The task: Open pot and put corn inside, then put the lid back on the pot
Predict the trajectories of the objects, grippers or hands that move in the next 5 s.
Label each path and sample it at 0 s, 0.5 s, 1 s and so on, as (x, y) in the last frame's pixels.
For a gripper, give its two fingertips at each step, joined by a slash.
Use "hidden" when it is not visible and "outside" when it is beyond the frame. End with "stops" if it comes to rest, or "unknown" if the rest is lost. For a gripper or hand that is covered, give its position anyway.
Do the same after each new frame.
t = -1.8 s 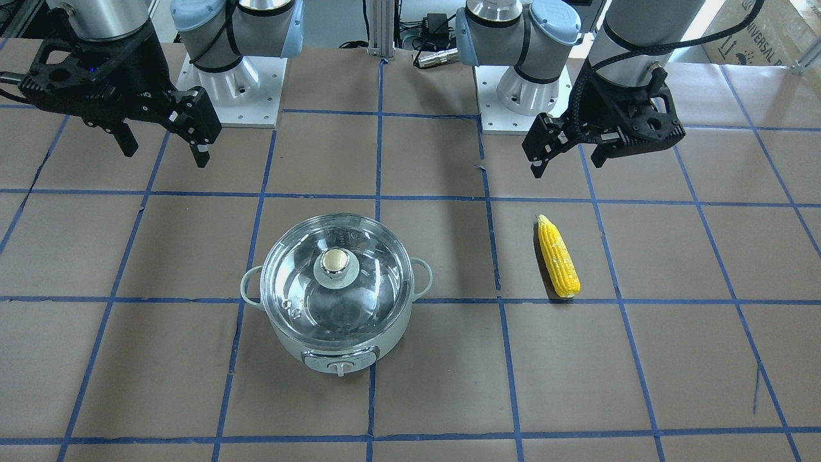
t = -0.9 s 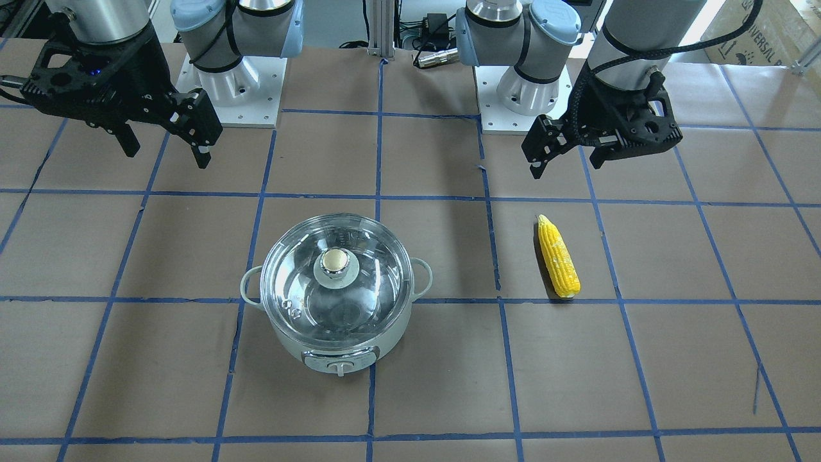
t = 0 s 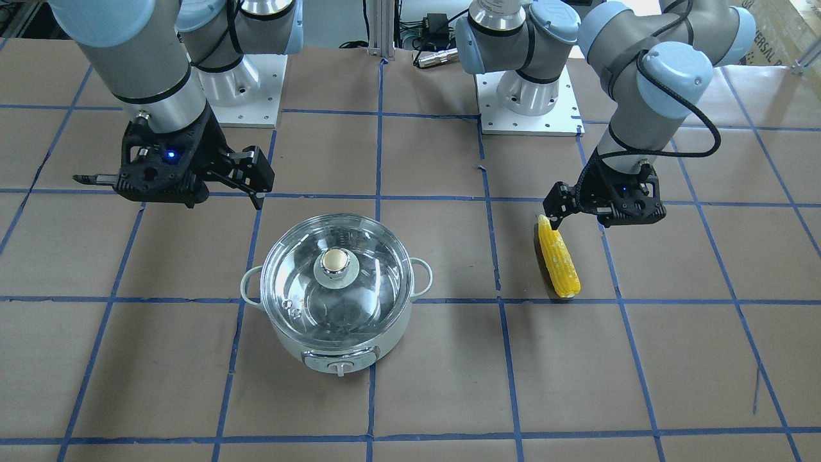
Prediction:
yellow corn cob: (558, 258) (558, 258) (558, 258) (558, 258) (563, 258) (569, 259) (576, 244) (580, 228) (573, 216) (567, 203) (561, 194)
robot's left gripper: (602, 225)/(555, 227) (596, 235)/(552, 238) (590, 253)/(549, 259) (586, 259)/(546, 265) (575, 270)/(550, 274) (576, 273)/(565, 275) (585, 261)/(573, 263) (589, 242)/(576, 244) (578, 226)/(566, 228) (578, 219)/(566, 221) (571, 215)/(559, 217)
robot's right gripper: (260, 208)/(197, 206) (304, 214)/(242, 218) (339, 238)/(279, 241) (362, 251)/(304, 251) (361, 257)/(305, 257) (359, 269)/(306, 270) (357, 276)/(307, 277) (354, 277)/(310, 278) (347, 278)/(312, 278) (344, 277)/(314, 277) (341, 275)/(311, 275)

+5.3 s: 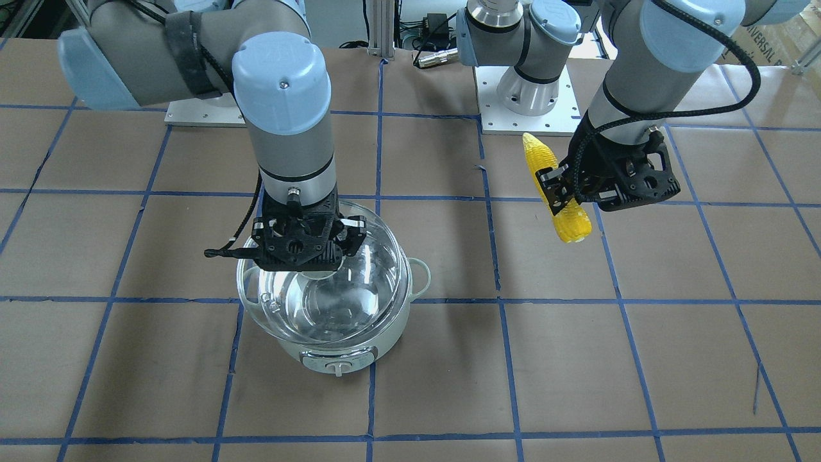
glass pot lid: (322, 272) (272, 229) (228, 190) (226, 186) (224, 182) (223, 176) (221, 169) (223, 165) (227, 163) (242, 176) (268, 208)
yellow corn cob: (558, 190) (494, 194) (432, 201) (398, 229) (363, 258) (342, 278) (340, 288) (335, 293) (329, 296) stops
robot's left gripper: (567, 209)/(555, 212) (527, 203)/(515, 206) (443, 220)/(430, 224) (371, 260)/(357, 262) (352, 286)/(338, 285) (347, 292)/(334, 292) (352, 299)/(331, 298) (372, 293)/(315, 290) (413, 282)/(356, 276) (527, 227)/(471, 227) (587, 195)/(532, 198)
robot's right gripper: (330, 269)/(299, 269) (278, 239)/(242, 239) (240, 184)/(203, 185) (239, 172)/(203, 173) (237, 177)/(201, 179) (236, 163)/(200, 166) (234, 155)/(198, 157) (237, 153)/(202, 155) (239, 152)/(204, 153) (252, 165)/(218, 167) (310, 215)/(279, 217)

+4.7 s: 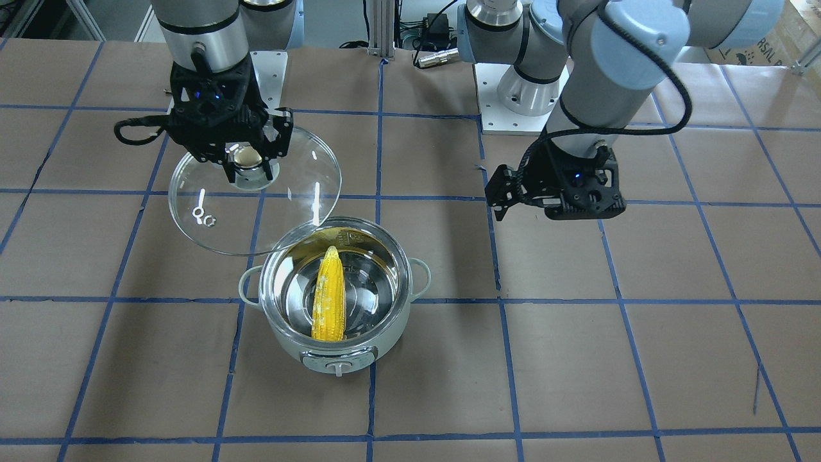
glass pot lid: (254, 189) (281, 224) (307, 259) (327, 283) (329, 280) stops
robot's left gripper: (561, 211)/(506, 213) (596, 188)/(540, 192) (597, 184)/(541, 188) (585, 175)/(529, 178) (581, 179)/(525, 182) (579, 185)/(523, 188) stops
robot's right gripper: (274, 184)/(241, 186) (327, 240)/(296, 242) (337, 275)/(307, 278) (338, 281)/(308, 284) (342, 276)/(312, 279) (344, 272)/(315, 275) (344, 271)/(315, 274) (344, 273)/(315, 276) (345, 277)/(316, 280) (347, 282)/(316, 286) (358, 277)/(300, 284)

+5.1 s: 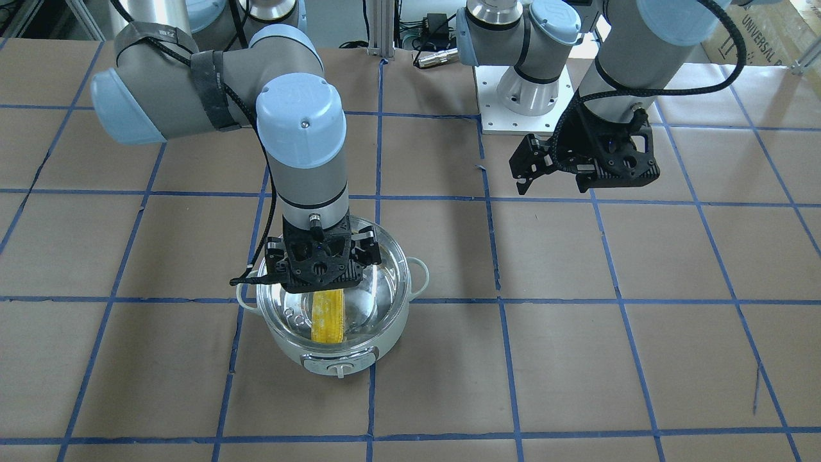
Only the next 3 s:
robot's right gripper: (354, 279)/(295, 285) (285, 279)/(220, 278) (196, 210)/(130, 198) (199, 151)/(135, 138) (203, 160)/(139, 149) (201, 171)/(137, 160) (195, 190)/(128, 180)

